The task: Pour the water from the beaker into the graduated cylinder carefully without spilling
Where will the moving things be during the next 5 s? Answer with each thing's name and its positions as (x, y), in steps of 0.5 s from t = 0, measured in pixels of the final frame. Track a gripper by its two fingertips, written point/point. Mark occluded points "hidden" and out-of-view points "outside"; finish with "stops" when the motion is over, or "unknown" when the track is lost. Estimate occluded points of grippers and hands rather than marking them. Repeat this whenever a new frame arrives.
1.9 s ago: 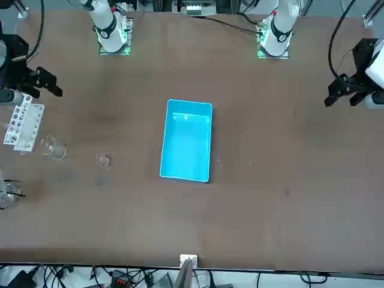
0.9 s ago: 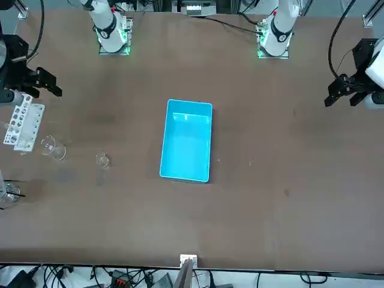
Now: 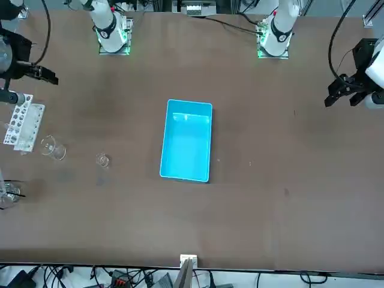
small clear glass beaker: (103, 160) (103, 160) (103, 160) (103, 160) (103, 160) (103, 160) (103, 160) (103, 160) (103, 160) (102, 160) (83, 158)
left gripper: (57, 83)/(43, 80) (75, 97)/(63, 87) (92, 123)/(86, 107) (106, 154)/(101, 133) (114, 166)/(108, 143) (110, 169)/(107, 148) (106, 172)/(105, 151) (102, 171)/(102, 151) (100, 170)/(100, 152) (98, 168)/(99, 153) (81, 166)/(81, 151)

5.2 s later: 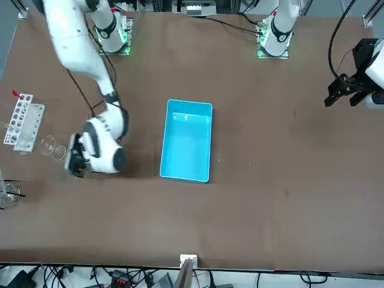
small clear glass beaker: (71, 157) (52, 148) hidden (54, 140) (52, 139) (49, 138) (48, 138) (48, 138) (48, 138) (47, 140) (42, 137)
left gripper: (70, 165)/(70, 149) (51, 155)/(50, 139) (51, 150)/(52, 134) (52, 149)/(53, 132) (52, 149)/(53, 132) (53, 149)/(53, 132) (54, 149)/(53, 132) (54, 148)/(53, 132) (54, 148)/(53, 132) (54, 149)/(53, 132) (48, 146)/(47, 128)

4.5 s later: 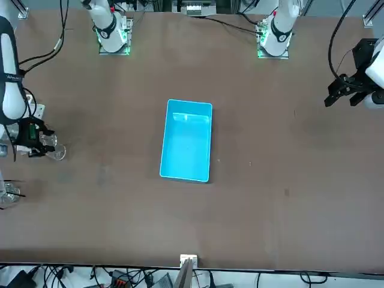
small clear glass beaker: (47, 140) (42, 137) (37, 134) (50, 130) hidden (76, 148) (91, 150) (100, 152) (101, 155) stops
left gripper: (54, 149)/(53, 132) (48, 146)/(47, 128) (42, 143)/(41, 125) (48, 139)/(49, 121) (63, 147)/(64, 130) (76, 156)/(76, 140) (89, 157)/(90, 141) (96, 159)/(98, 144) (97, 163)/(99, 146) (100, 165)/(102, 145) (105, 163)/(107, 142)

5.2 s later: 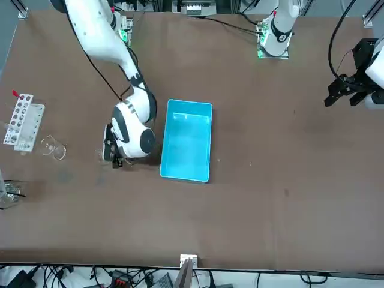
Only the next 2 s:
left gripper: (108, 162)/(107, 140) (109, 154)/(104, 132) (92, 138)/(93, 114) (67, 109)/(59, 110) (62, 100)/(41, 97)

